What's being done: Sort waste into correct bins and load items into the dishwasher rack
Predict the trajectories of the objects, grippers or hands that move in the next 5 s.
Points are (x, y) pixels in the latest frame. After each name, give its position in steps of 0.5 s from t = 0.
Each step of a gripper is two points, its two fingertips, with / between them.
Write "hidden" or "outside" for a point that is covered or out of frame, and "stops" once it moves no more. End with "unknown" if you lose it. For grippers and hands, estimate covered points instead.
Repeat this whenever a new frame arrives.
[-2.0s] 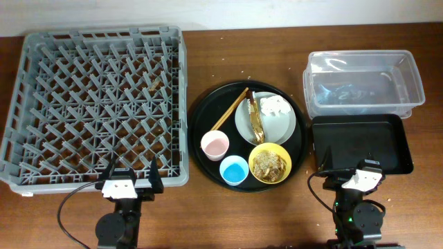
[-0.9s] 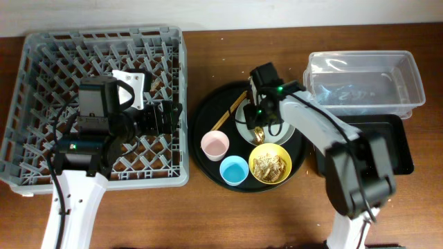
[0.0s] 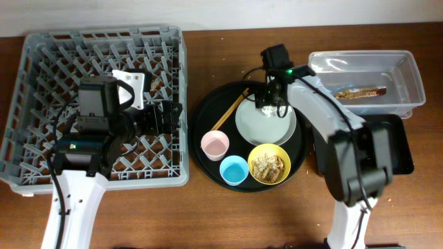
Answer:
crumpled white napkin: (274, 108) hidden hidden hidden hidden hidden hidden (335, 82) hidden hidden (335, 82)
blue cup: (234, 170) (234, 170) (232, 155) (225, 117) (215, 107) (120, 144) (104, 150) (109, 148) stops
pink cup: (215, 145) (215, 145) (215, 145) (215, 145) (215, 145) (215, 145) (215, 145) (215, 145) (218, 116) (214, 109) (88, 133)
robot's left gripper: (146, 106)/(180, 107) (146, 106)/(180, 107) (147, 106)/(180, 107) (175, 82)/(187, 87) (212, 108)/(211, 118) (81, 150)/(99, 133) (86, 148)/(102, 131) (84, 148)/(109, 123) (171, 94)/(179, 90) (219, 106)/(220, 109) (49, 148)/(68, 129)
robot's right gripper: (259, 97)/(281, 96) (336, 54)/(352, 60) (240, 164)/(252, 159) (250, 117)/(250, 117) (223, 105)/(223, 103) (246, 131)/(269, 122) (246, 130)/(269, 121) (236, 129)/(259, 121) (229, 109)/(229, 108) (221, 96)/(225, 87) (246, 122)/(269, 119)

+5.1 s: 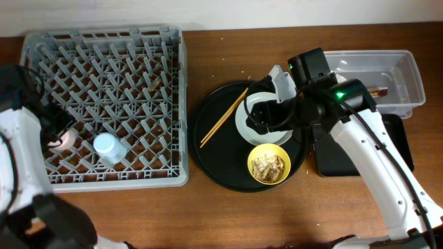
yellow bowl: (269, 163) (270, 163) (285, 156) (346, 126) (345, 125) (265, 140) (248, 154) (245, 156) (245, 156) (245, 156) (179, 105)
food scraps: (269, 167) (269, 167) (286, 163) (351, 145) (360, 150) (367, 145) stops
robot's left gripper: (50, 146)/(69, 129) (61, 150)/(82, 120) (114, 104)/(150, 96) (113, 104)/(150, 96) (113, 104)/(150, 96) (113, 104)/(150, 96) (113, 104)/(150, 96) (113, 104)/(150, 95) (114, 104)/(150, 96) (225, 130)/(240, 135) (205, 123)/(205, 123)
robot's right gripper: (247, 123)/(270, 120) (247, 120)/(269, 117) (253, 171)/(253, 171) (353, 120)/(353, 120) (353, 119)/(353, 119) (254, 141)/(255, 141) (229, 150)/(261, 128) (316, 145)/(355, 143) (303, 153)/(338, 149) stops

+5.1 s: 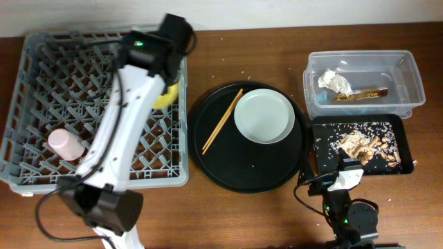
yellow bowl: (163, 92) (76, 96) (92, 105) (111, 115) stops
wooden chopstick: (222, 120) (222, 120) (223, 120) (224, 120) (224, 122) (208, 114) (181, 99) (177, 97) stops
wooden chopstick: (223, 124) (223, 124) (224, 124) (225, 124) (225, 127) (226, 128) (227, 129) (227, 129) (215, 111) (177, 107) (170, 109)
light grey plate: (264, 116) (264, 116) (264, 116) (264, 116) (263, 115) (263, 115) (264, 115) (264, 116) (264, 116) (264, 116) (192, 100)
robot's left gripper: (140, 88)/(140, 88) (70, 104)/(70, 104) (109, 106)/(128, 105) (215, 113)/(224, 116) (213, 122)/(222, 125) (218, 130)/(219, 131) (168, 97)/(168, 97) (221, 129)/(231, 131) (221, 138)/(221, 138) (169, 106)/(172, 105) (233, 120)/(243, 121)

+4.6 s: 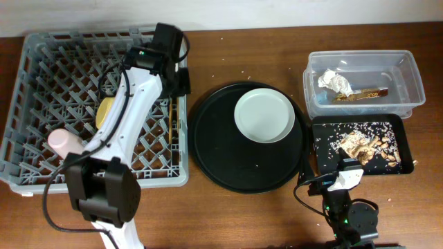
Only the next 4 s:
light grey plate: (264, 116) (174, 96) (83, 76) hidden (70, 101) stops
robot's left gripper: (173, 92)/(179, 91) (241, 119)/(241, 119) (40, 85)/(40, 85) (34, 97)/(55, 95) (59, 141)/(110, 126) (88, 160)/(124, 145) (94, 167)/(128, 153) stops

